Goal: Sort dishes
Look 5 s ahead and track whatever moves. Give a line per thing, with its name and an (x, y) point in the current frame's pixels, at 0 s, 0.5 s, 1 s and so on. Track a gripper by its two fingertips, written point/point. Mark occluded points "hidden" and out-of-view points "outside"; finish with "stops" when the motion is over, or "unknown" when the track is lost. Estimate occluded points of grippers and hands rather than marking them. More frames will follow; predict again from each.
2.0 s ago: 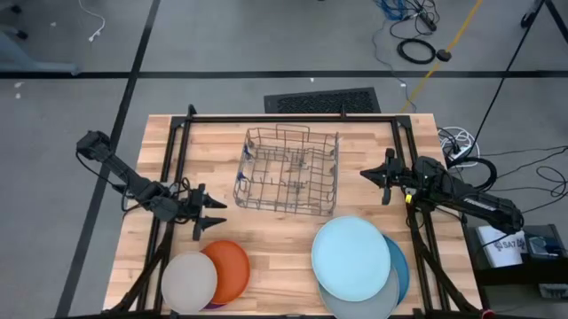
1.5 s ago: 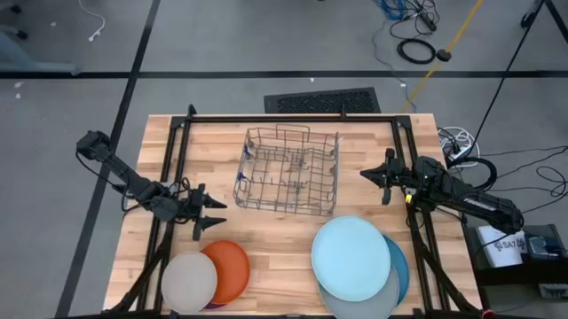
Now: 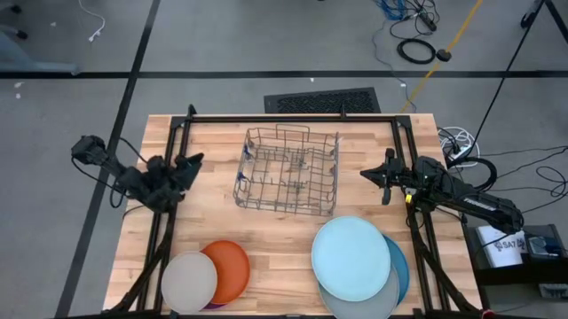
light blue plate: (351, 259) (351, 259) (351, 259) (351, 259) (351, 259) (351, 259) (351, 259) (351, 259) (353, 252) (361, 244) (369, 231)
robot's left gripper: (204, 156)/(202, 165) (207, 169)/(202, 181) (214, 162)/(213, 171) (229, 183)/(227, 198) (256, 207)/(255, 224) (292, 238)/(287, 250) (311, 252)/(303, 257) (319, 252)/(313, 255) (322, 248)/(320, 249) (322, 244)/(322, 244) (333, 252)/(333, 253)

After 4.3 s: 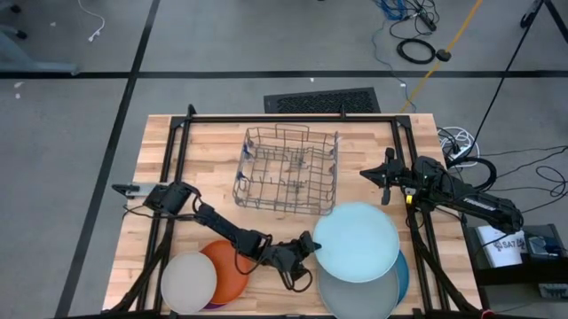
light blue plate: (356, 242) (368, 246) (370, 209) (297, 145) (261, 127) (250, 135) (246, 140) (246, 145) stops
wire dish rack: (288, 169) (285, 165) (285, 165) (285, 165) (285, 165) (285, 165) (286, 165) (289, 166) (293, 164) (297, 161) (298, 160)
robot's left gripper: (321, 246)/(321, 246) (330, 251)/(329, 252) (331, 235)/(331, 235) (272, 162)/(273, 163) (256, 158)/(257, 158) (244, 155)/(244, 155) (241, 162)/(241, 162) (244, 166)/(244, 166) (244, 168)/(245, 168) (248, 173)/(249, 173) (248, 169)/(251, 170)

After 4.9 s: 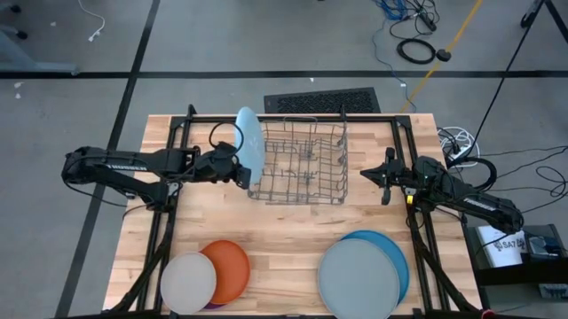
robot's left gripper: (249, 169)/(251, 170) (243, 163)/(250, 167) (235, 156)/(242, 160) (233, 150)/(238, 156) (243, 169)/(243, 176) (265, 217)/(265, 218) (297, 236)/(295, 245) (318, 252)/(313, 261) (324, 261)/(317, 267) (320, 269)/(312, 274) (323, 277)/(315, 281)

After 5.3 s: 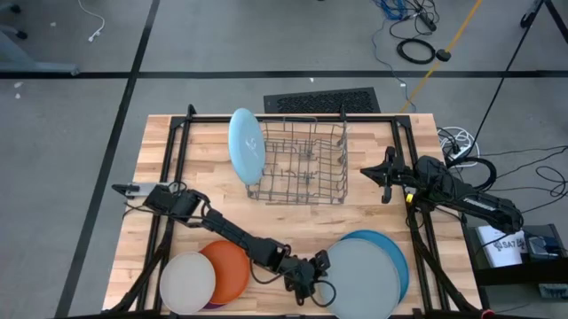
gray plate: (359, 280) (364, 257) (368, 234) (346, 197) (308, 150) (280, 124) (268, 131) (266, 136) (266, 142) stops
dark blue plate: (369, 271) (363, 266) (357, 262) stops
robot's left gripper: (327, 275)/(322, 279) (326, 270)/(326, 270) (334, 261)/(334, 261) (314, 201)/(315, 201) (297, 154)/(297, 154) (275, 152)/(275, 152) (265, 150)/(265, 150) (267, 153)/(267, 153) (265, 157)/(265, 157) stops

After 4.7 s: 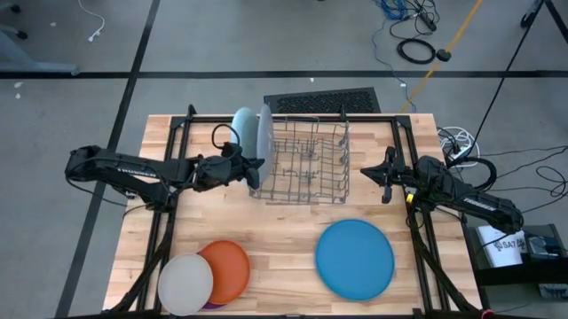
robot's left gripper: (264, 159)/(264, 160) (263, 159)/(264, 160) (261, 153)/(266, 157) (258, 148)/(261, 153) (283, 174)/(284, 182) (286, 152)/(290, 158) (273, 148)/(278, 152) (260, 139)/(266, 144) (285, 155)/(289, 161) (268, 145)/(273, 150) (260, 140)/(264, 143)

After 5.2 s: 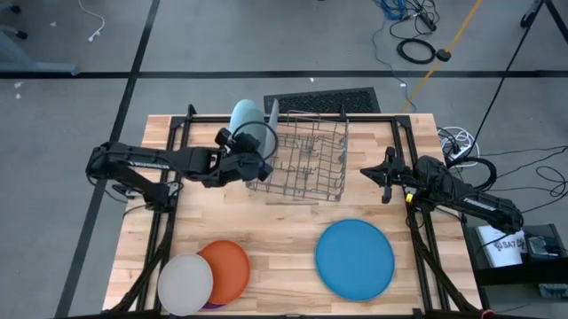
dark blue plate: (355, 260) (355, 260) (355, 260) (355, 260) (355, 260) (359, 246) (359, 234) (342, 213) (326, 177) (324, 149) (317, 125)
robot's left gripper: (259, 141)/(260, 142) (294, 195)/(294, 195) (311, 253)/(305, 263) (320, 261)/(313, 266) (323, 261)/(318, 264) (324, 260)/(324, 260) (328, 263)/(328, 263) (313, 250)/(313, 250) (307, 201)/(307, 201) (323, 164)/(323, 164) (316, 148)/(316, 148)
robot's right gripper: (360, 171)/(360, 170) (360, 171)/(360, 170) (360, 171)/(360, 170) (360, 171)/(360, 170) (360, 171)/(360, 170) (360, 171)/(360, 171) (360, 170)/(360, 170) (373, 164)/(373, 164) (377, 168)/(377, 168) stops

